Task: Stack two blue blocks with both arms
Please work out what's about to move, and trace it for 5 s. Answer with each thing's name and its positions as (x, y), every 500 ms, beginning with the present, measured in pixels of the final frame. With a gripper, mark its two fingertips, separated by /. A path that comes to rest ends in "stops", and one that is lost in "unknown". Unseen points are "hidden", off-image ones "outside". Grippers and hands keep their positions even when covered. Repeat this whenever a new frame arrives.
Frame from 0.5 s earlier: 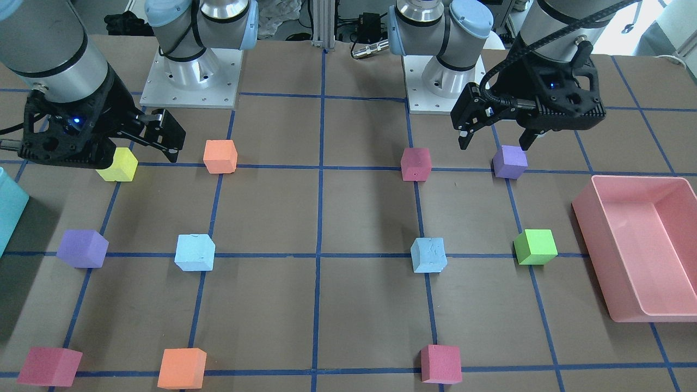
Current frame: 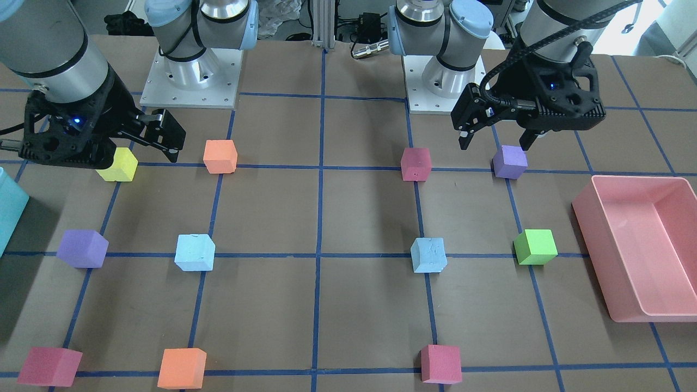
light blue block: (195, 253) (195, 253) (195, 253) (195, 253) (195, 253) (197, 256) (202, 268) (224, 279) (268, 290) (312, 301) (314, 302)
light blue block: (428, 255) (428, 255) (428, 255) (428, 255) (428, 255) (428, 255) (428, 255) (428, 257) (429, 261) (430, 266) (420, 272)
robot's left gripper: (520, 147)/(466, 145) (515, 157)/(462, 155) (493, 217)/(444, 216) (472, 248)/(429, 248) (454, 260)/(414, 260) (443, 264)/(405, 263) (441, 260)/(403, 260) (432, 260)/(409, 261) (433, 261)/(412, 262) (437, 268)/(415, 268) (442, 273)/(419, 274)
robot's right gripper: (174, 157)/(117, 153) (176, 159)/(119, 154) (184, 203)/(130, 200) (202, 241)/(155, 241) (215, 240)/(173, 244) (218, 244)/(178, 248) (209, 256)/(183, 258) (246, 277)/(219, 277) (312, 295)/(286, 293) (327, 294)/(302, 292) (331, 294)/(299, 292)

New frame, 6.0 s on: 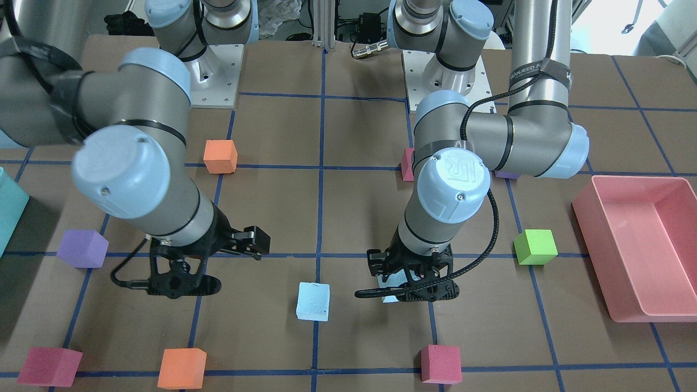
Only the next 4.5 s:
light blue block: (399, 284) (331, 290) (320, 292) (315, 292) stops
robot's left gripper: (408, 280)/(383, 281) (350, 293)/(324, 293) (326, 290)/(301, 290) (323, 291)/(298, 292) (323, 296)/(297, 297) (337, 291)/(289, 292) (422, 261)/(371, 259) (501, 180)/(447, 176) (514, 146)/(461, 143) (512, 147)/(460, 143)
robot's right gripper: (254, 252)/(205, 251) (185, 190)/(131, 188) (180, 172)/(124, 170) (186, 149)/(131, 148) (191, 138)/(138, 136) (181, 137)/(127, 134) (187, 135)/(133, 133) stops

